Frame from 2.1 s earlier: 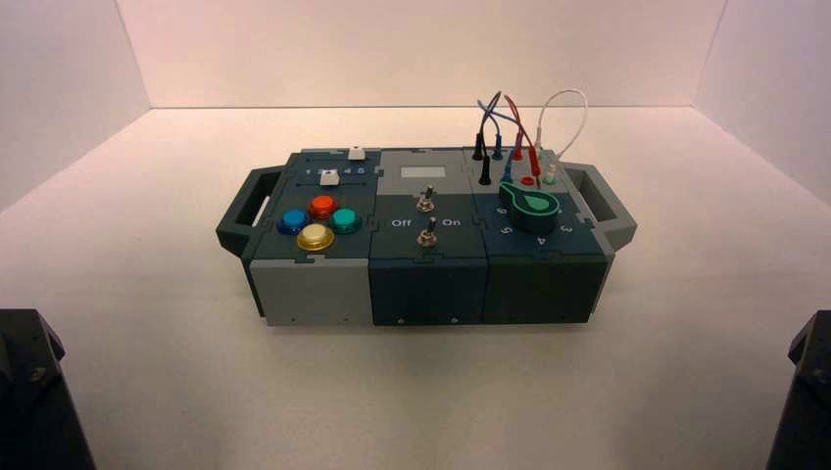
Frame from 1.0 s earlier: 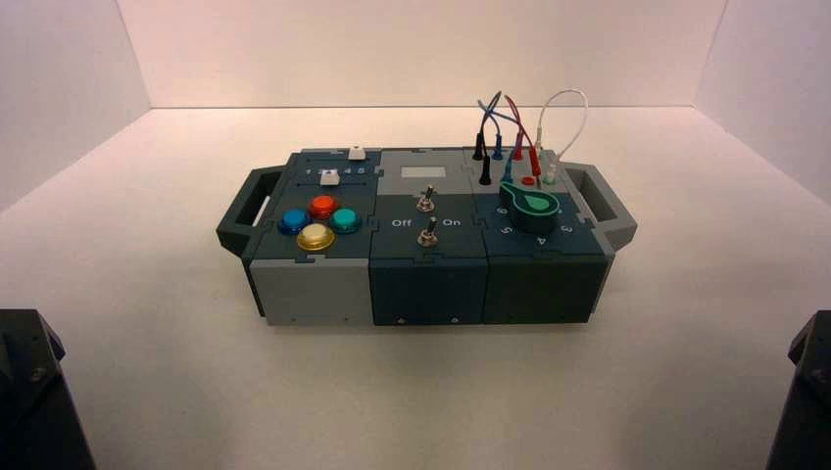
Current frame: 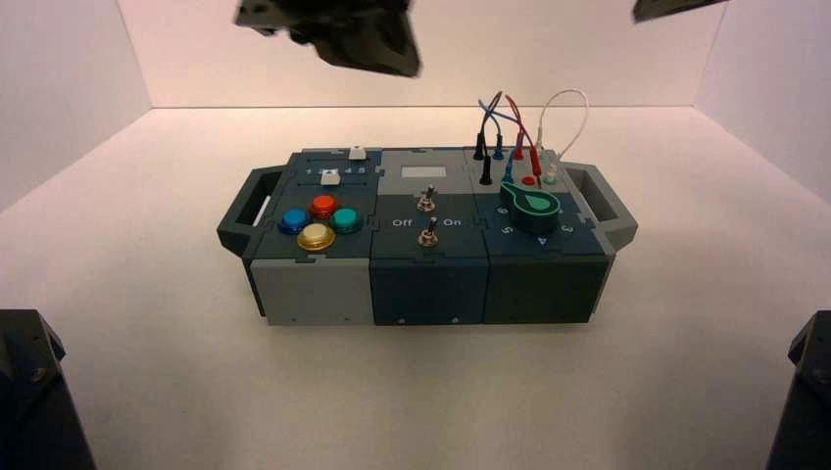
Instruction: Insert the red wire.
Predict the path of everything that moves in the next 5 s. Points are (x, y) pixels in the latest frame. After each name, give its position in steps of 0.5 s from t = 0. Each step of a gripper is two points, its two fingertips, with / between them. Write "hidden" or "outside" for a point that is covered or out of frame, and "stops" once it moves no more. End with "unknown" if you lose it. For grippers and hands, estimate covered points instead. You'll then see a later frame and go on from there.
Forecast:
robot's left gripper: (420, 68)/(420, 68) (453, 107)/(453, 107) (467, 119)/(467, 119) (470, 122)/(470, 122) (467, 126)/(467, 126) (467, 127)/(467, 127) (468, 126)/(468, 126) (469, 124)/(469, 124) stops
robot's right gripper: (658, 1)/(659, 1) (648, 59)/(651, 59) (593, 102)/(657, 94) (567, 114)/(634, 94) (537, 155)/(599, 123) (522, 150)/(581, 116) (513, 157)/(570, 122) (511, 163)/(565, 128) (509, 173)/(560, 139) (517, 168)/(555, 143) (526, 165)/(546, 152)

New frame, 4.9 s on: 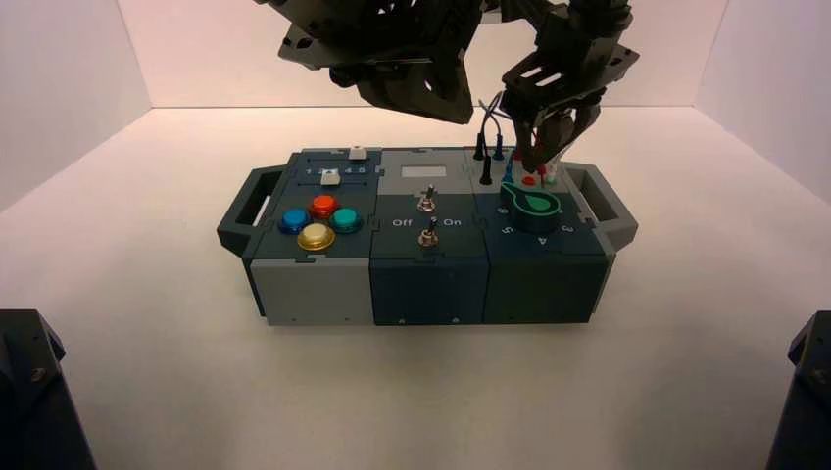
red wire plug: (539, 162) (540, 158) (537, 144) (536, 144) (534, 146) (535, 149) (533, 153) stops
robot's right gripper: (522, 167)/(550, 149) (528, 160)/(538, 153) (528, 135)/(538, 130) (526, 137)/(537, 132) (523, 139)/(535, 135) (524, 143)/(536, 139) (523, 150)/(534, 146) stops

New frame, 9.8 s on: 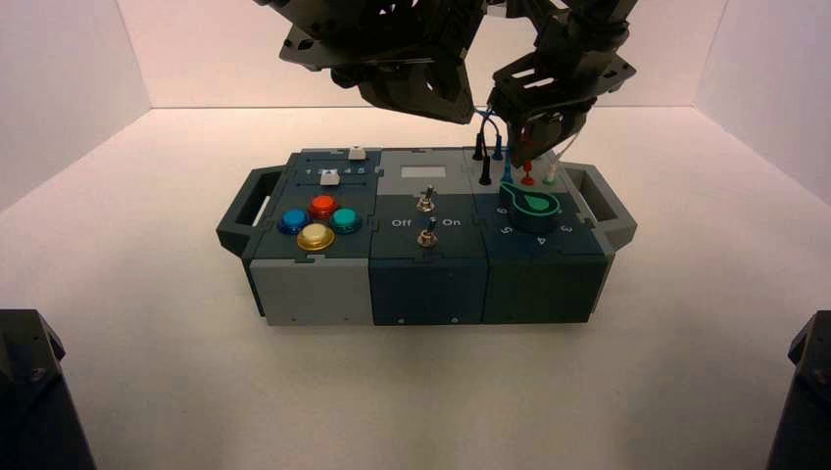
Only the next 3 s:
robot's left gripper: (473, 119)/(473, 119) (473, 118)/(473, 118) (473, 118)/(473, 118) (472, 117)/(472, 117) (471, 116)/(471, 116) (467, 103)/(467, 103) (405, 62)/(405, 62)
robot's right gripper: (516, 159)/(527, 154) (521, 168)/(532, 164) (527, 174)/(537, 169) (521, 180)/(532, 175) (504, 181)/(546, 160) (513, 153)/(556, 131) (540, 116)/(588, 95)

